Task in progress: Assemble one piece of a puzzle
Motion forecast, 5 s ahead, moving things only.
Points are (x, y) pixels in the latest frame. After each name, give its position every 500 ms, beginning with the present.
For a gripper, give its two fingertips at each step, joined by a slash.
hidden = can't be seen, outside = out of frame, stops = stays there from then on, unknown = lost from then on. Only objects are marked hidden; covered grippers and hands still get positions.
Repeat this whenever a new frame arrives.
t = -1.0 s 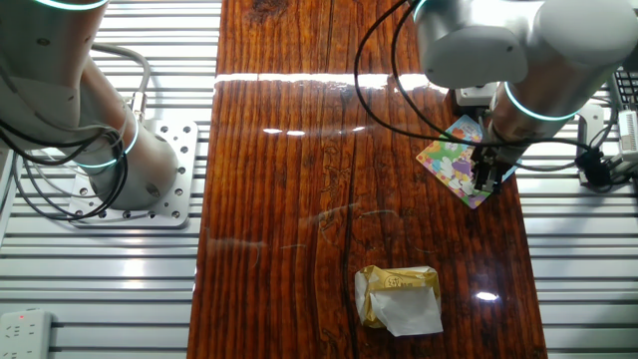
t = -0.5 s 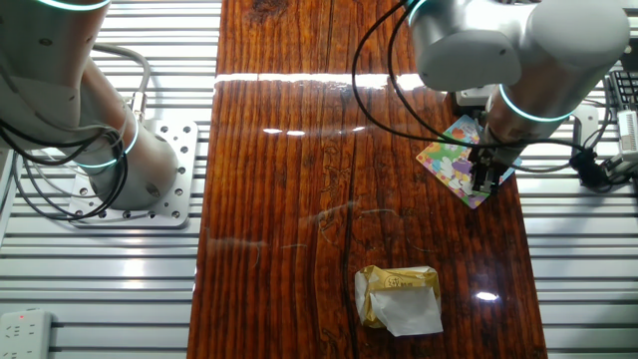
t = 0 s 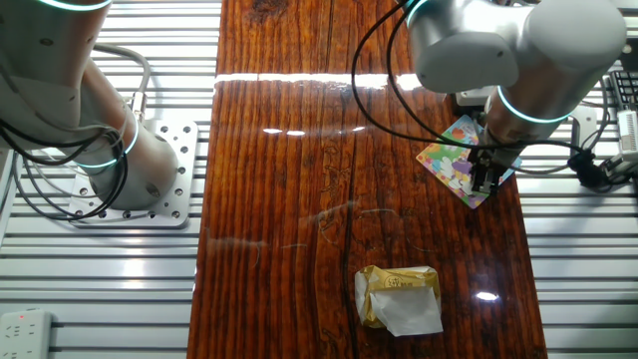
gripper: (475, 183)/(475, 183) (475, 184)/(475, 184) (474, 184)/(474, 184) (474, 187)/(474, 187) (474, 188)/(474, 188) (474, 190)/(474, 190) (476, 189)/(476, 189) (478, 188)/(478, 188) (480, 185)/(480, 185) (488, 176)/(488, 176) (495, 162)/(495, 162)

